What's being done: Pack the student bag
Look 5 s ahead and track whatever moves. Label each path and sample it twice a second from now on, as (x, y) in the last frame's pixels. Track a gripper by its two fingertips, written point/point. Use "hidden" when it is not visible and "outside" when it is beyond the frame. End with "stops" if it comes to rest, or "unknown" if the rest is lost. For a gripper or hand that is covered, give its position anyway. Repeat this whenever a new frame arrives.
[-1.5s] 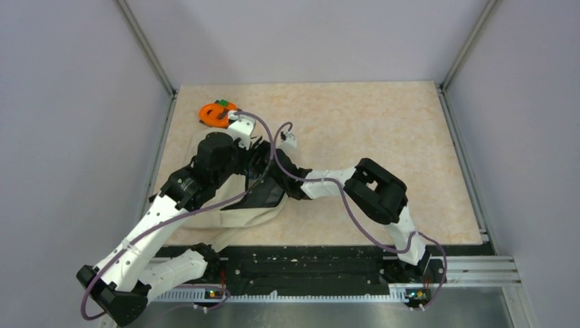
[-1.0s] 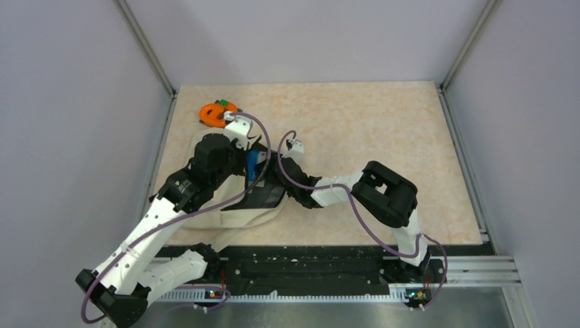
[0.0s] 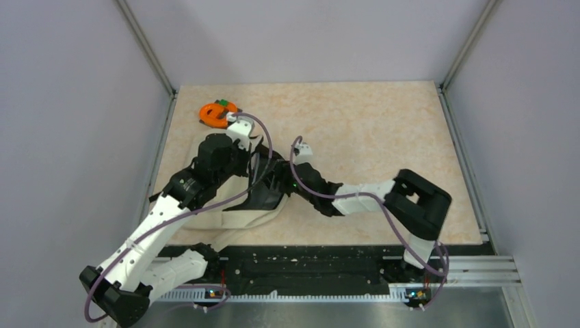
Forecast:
cream backpack: (231, 185) (234, 187) (236, 188) (239, 190) (245, 195) stops
robot's left gripper: (250, 156)/(250, 156) (245, 173)/(268, 182) (221, 159)/(247, 156) (216, 158)/(241, 155) (240, 150)/(263, 154) (243, 157)/(265, 165) (246, 163)/(266, 171) (249, 167)/(262, 172) (255, 170)/(256, 170) stops
robot's right gripper: (262, 178)/(275, 177) (300, 166)/(319, 163) (263, 151)/(277, 143) (279, 162)/(279, 162) (288, 194)/(291, 193) (292, 160)/(306, 153) (275, 162)/(281, 156) (273, 163)/(276, 159) (273, 164)/(277, 159) (273, 166)/(276, 162) (276, 165)/(276, 165)

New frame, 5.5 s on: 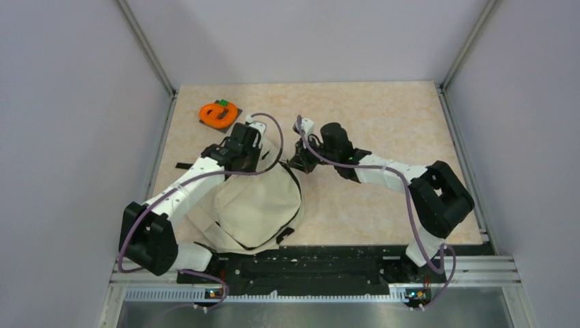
robot's left gripper: (251, 168)/(251, 168) (248, 168)/(248, 168) (248, 168)/(248, 168) (249, 168)/(249, 168) (249, 168)/(249, 168) (249, 169)/(249, 169) (246, 167)/(246, 167) (241, 163)/(253, 167) (268, 171)/(284, 178) (271, 178)/(287, 183) (278, 177)/(291, 186)
robot's right gripper: (287, 165)/(287, 165) (296, 184)/(296, 184) (296, 211)/(296, 211) (281, 183)/(289, 169) (283, 192)/(290, 176) (283, 177)/(283, 177) (299, 184)/(299, 184) (302, 200)/(309, 192) (302, 197)/(317, 190) (295, 198)/(309, 194) (297, 199)/(302, 198)

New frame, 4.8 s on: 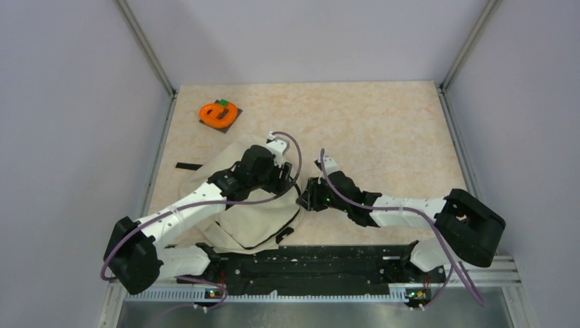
robot's left gripper: (274, 177)/(289, 184) (282, 180)/(293, 189) (291, 186)/(291, 186) (288, 181)/(288, 181) (288, 186)/(288, 186) (292, 189)/(292, 189) (296, 195)/(296, 195) (288, 205)/(288, 205) (286, 207)/(286, 207) stops
robot's right gripper: (298, 199)/(303, 198) (296, 199)/(300, 198) (295, 199)/(301, 197) (302, 183)/(316, 180) (288, 174)/(299, 170) (289, 174)/(289, 174) (288, 161)/(288, 161) (289, 154)/(289, 154) (285, 152)/(295, 149) (294, 173)/(306, 170) (285, 186)/(289, 185)

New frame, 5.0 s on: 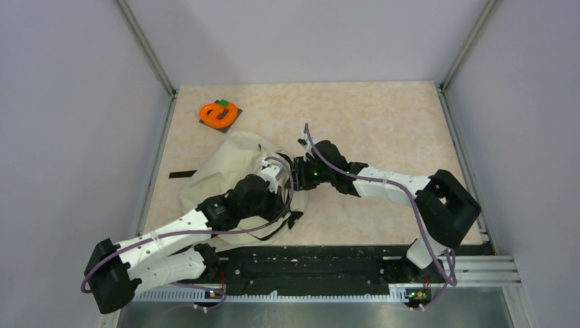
robot's left gripper: (288, 210)/(288, 210) (287, 210)/(287, 210) (283, 200)/(283, 200) (286, 203)/(286, 203) (283, 197)/(287, 198) (280, 173)/(296, 172) (284, 168)/(300, 166) (296, 160)/(296, 160) (296, 161)/(296, 161) (293, 156)/(296, 157) (289, 173)/(304, 177)
robot's right gripper: (285, 186)/(290, 185) (288, 180)/(288, 180) (285, 168)/(285, 168) (289, 148)/(300, 147) (309, 172)/(322, 170) (299, 181)/(308, 177) (300, 177)/(300, 177) (302, 181)/(302, 181) (298, 196)/(298, 196) stops

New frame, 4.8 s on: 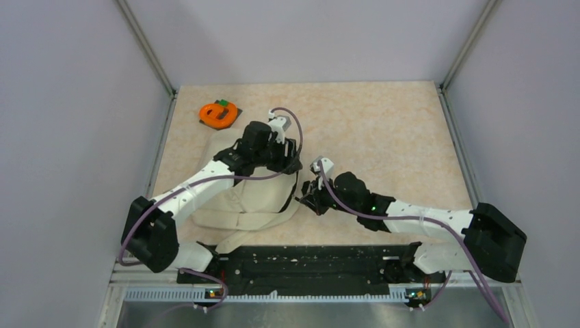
cream backpack: (247, 182) (251, 182) (259, 184) (268, 184) (274, 184) stops
robot's left gripper: (288, 162)/(302, 166) (295, 185)/(298, 186) (316, 175)/(316, 175) (330, 158)/(330, 158) (318, 158)/(330, 160) (320, 166)/(333, 169) (327, 176)/(330, 177) (325, 176)/(325, 176) (321, 174)/(321, 174) (310, 156)/(324, 164) (291, 176)/(306, 185)
robot's right gripper: (300, 199)/(300, 199) (299, 201)/(299, 201) (303, 212)/(303, 212) (303, 216)/(303, 216) (315, 193)/(331, 187) (318, 201)/(331, 198) (319, 207)/(319, 207) (304, 207)/(304, 207) (301, 210)/(302, 210) (296, 204)/(311, 191) (320, 185)/(337, 181)

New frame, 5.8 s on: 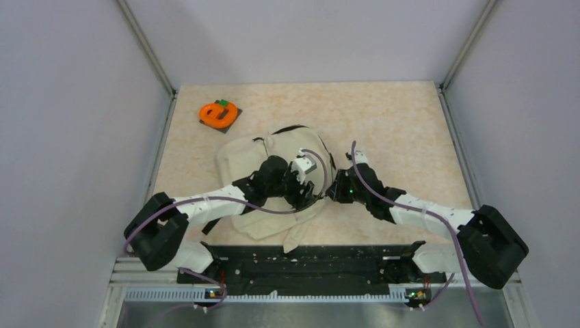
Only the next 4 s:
robot's left gripper: (305, 188)/(315, 201) (310, 192)/(318, 202) (315, 197)/(315, 198) (311, 201)/(311, 201) (296, 205)/(296, 205) (289, 207)/(289, 207) (277, 191)/(295, 201) (222, 150)/(246, 143) (167, 156)/(197, 144)
robot's right gripper: (327, 191)/(331, 191) (331, 194)/(332, 194) (331, 196)/(331, 196) (332, 196)/(332, 196) (331, 196)/(331, 196) (331, 195)/(331, 195) (325, 190)/(346, 184) (379, 157)/(403, 162) (412, 145)/(440, 154)

